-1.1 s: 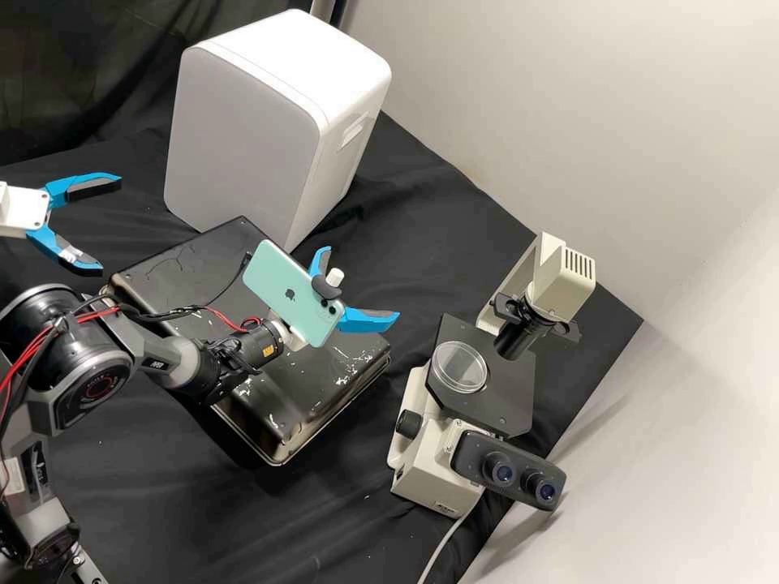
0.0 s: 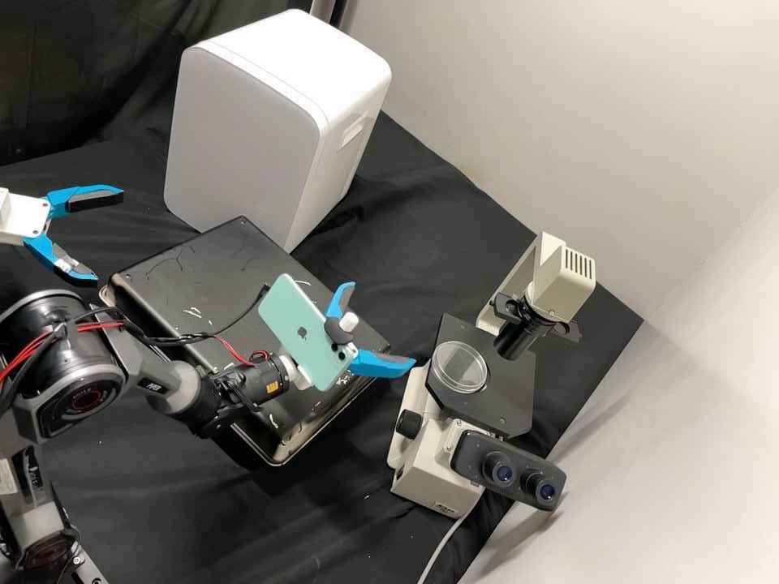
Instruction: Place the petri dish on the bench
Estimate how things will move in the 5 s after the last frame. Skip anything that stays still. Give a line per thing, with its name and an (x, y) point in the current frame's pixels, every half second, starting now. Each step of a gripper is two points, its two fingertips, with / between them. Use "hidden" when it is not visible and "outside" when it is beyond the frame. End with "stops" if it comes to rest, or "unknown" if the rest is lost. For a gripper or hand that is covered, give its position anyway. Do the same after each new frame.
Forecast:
right gripper: (354, 283)/(415, 361) (379, 301)/(435, 384) (397, 310)/(453, 394) (408, 316)/(465, 395) (410, 317)/(467, 397) (429, 325)/(485, 408) (437, 325)/(493, 408) (445, 325)/(499, 408) (449, 327)/(501, 403) (452, 328)/(502, 398) (458, 330)/(501, 392)

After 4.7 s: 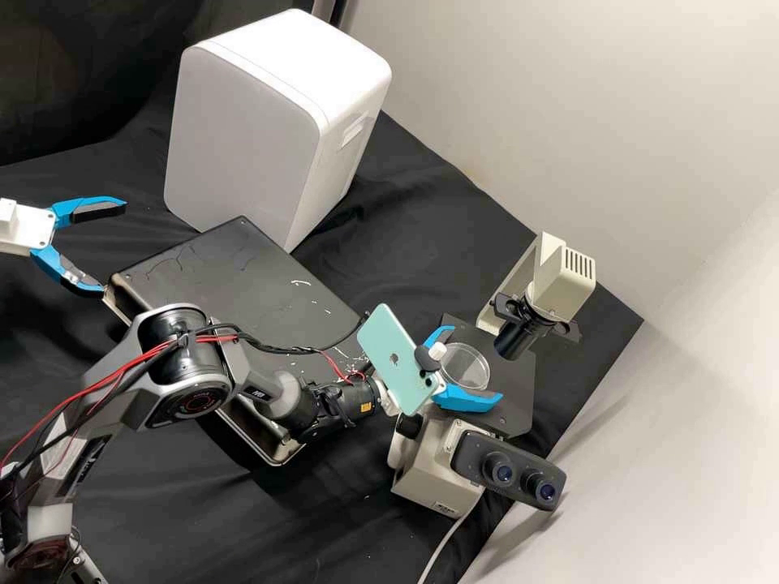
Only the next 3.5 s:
clear round petri dish: (464, 369) (466, 370) (464, 368) (439, 355) (404, 338) (365, 320) (323, 308) (303, 327)
right gripper: (454, 328)/(503, 395) (460, 331)/(500, 390) (459, 330)/(499, 389) (434, 317)/(475, 376) (398, 300)/(440, 360) (358, 282)/(402, 341) (313, 270)/(362, 323) (295, 291)/(340, 343)

